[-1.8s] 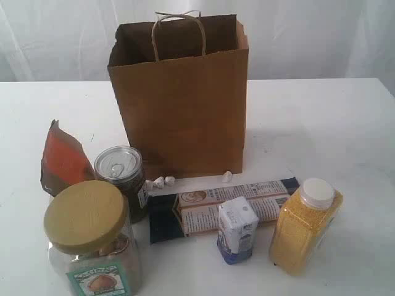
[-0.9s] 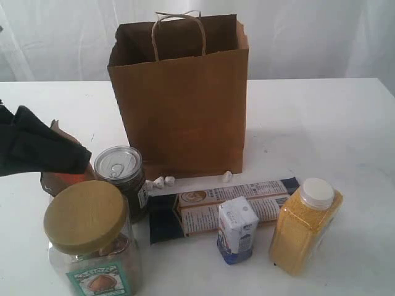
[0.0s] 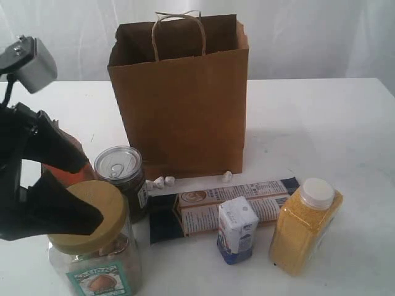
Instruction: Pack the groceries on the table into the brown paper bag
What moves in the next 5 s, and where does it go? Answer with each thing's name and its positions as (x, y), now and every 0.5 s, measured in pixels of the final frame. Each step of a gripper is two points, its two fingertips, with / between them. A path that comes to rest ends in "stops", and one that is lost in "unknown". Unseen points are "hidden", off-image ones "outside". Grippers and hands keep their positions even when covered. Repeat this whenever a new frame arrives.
clear nut jar with gold lid: (93, 240) (94, 240) (94, 238) (93, 237) (91, 237) (89, 236) (88, 235) (93, 235) (94, 235) (93, 233) (93, 231)
robot's left gripper: (81, 166)/(104, 217) (86, 180)/(105, 237) (92, 177)/(113, 231) (89, 187)/(107, 242) (81, 188)/(92, 256) (77, 183)/(89, 250) (61, 182)/(74, 249) (67, 172)/(90, 232) (78, 168)/(104, 225) (77, 171)/(102, 228) (87, 171)/(112, 224)

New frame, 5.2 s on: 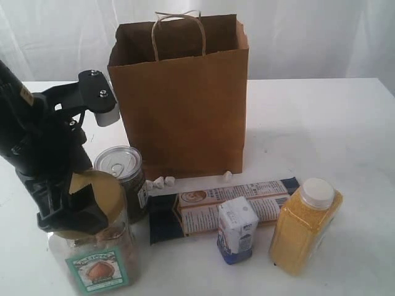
robot's left gripper: (86, 169)/(111, 223) (68, 166)/(90, 226) (70, 173)/(91, 230) (86, 178)/(105, 231) (82, 176)/(97, 234) (88, 176)/(102, 238) (88, 179)/(102, 241) (88, 182)/(103, 244) (73, 179)/(85, 245) (68, 163)/(83, 227) (68, 167)/(86, 230)

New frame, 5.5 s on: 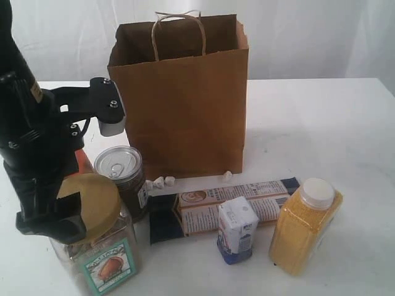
robot's left gripper: (70, 172)/(88, 234) (74, 176)/(92, 237) (75, 177)/(94, 237) (62, 168)/(89, 226) (59, 167)/(93, 220) (72, 160)/(110, 208) (77, 172)/(114, 219) (75, 180)/(113, 227) (71, 183)/(108, 231) (68, 174)/(105, 223) (72, 178)/(108, 226)

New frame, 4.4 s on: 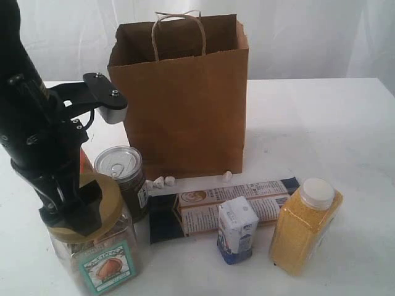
clear nut jar with gold lid: (93, 232) (93, 232) (92, 232) (91, 233) (89, 236) (93, 204) (99, 164) (109, 92) (83, 35) (75, 0) (93, 0)
robot's left gripper: (67, 175)/(104, 224) (71, 178)/(108, 226) (67, 175)/(102, 226) (70, 175)/(104, 226) (70, 185)/(103, 237) (71, 186)/(104, 236) (70, 136)/(108, 184) (71, 18)/(124, 58) outside outside outside

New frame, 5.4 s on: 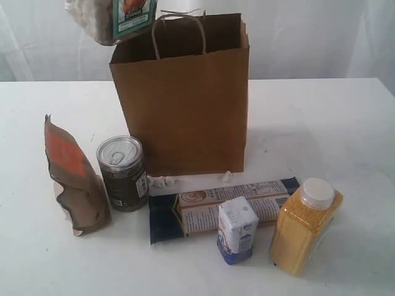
clear nut jar with gold lid: (107, 0) (141, 6) (175, 12) (173, 22) (179, 26) (191, 43) (195, 67) (193, 73) (191, 76) (188, 84) (185, 92)
small white lump: (227, 176) (227, 176) (227, 176) (227, 176) (227, 177) (227, 179) (226, 185) stops
robot's left gripper: outside outside outside outside outside outside (183, 10)/(226, 40) (185, 11)/(229, 39) (172, 14)/(215, 39) (169, 48)/(208, 74) (173, 44)/(211, 71)

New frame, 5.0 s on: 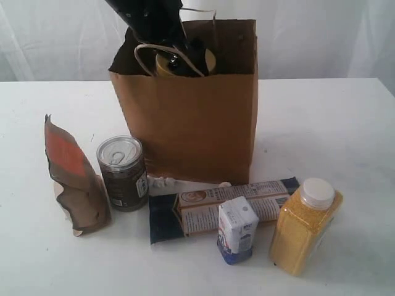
clear nut jar with gold lid: (185, 92) (186, 88) (187, 84) (188, 80) (188, 80) (187, 84) (186, 90) hidden hidden hidden hidden
brown paper bag: (187, 100) (189, 94) (191, 89) (193, 85) (193, 85) (192, 89) (191, 96) stops
cluster of small white lumps: (160, 182) (160, 182) (160, 182) (160, 182) (160, 182) (160, 182) (165, 183) (172, 186) stops
robot's left gripper: (173, 44)/(211, 71) (174, 52)/(214, 78) (175, 39)/(216, 65) (170, 31)/(213, 57) (170, 32)/(213, 57) (167, 29)/(214, 48) (161, 23)/(214, 33) (148, 4)/(204, 17) (111, 6)/(172, 22) (34, 1)/(102, 25) outside/(54, 130)

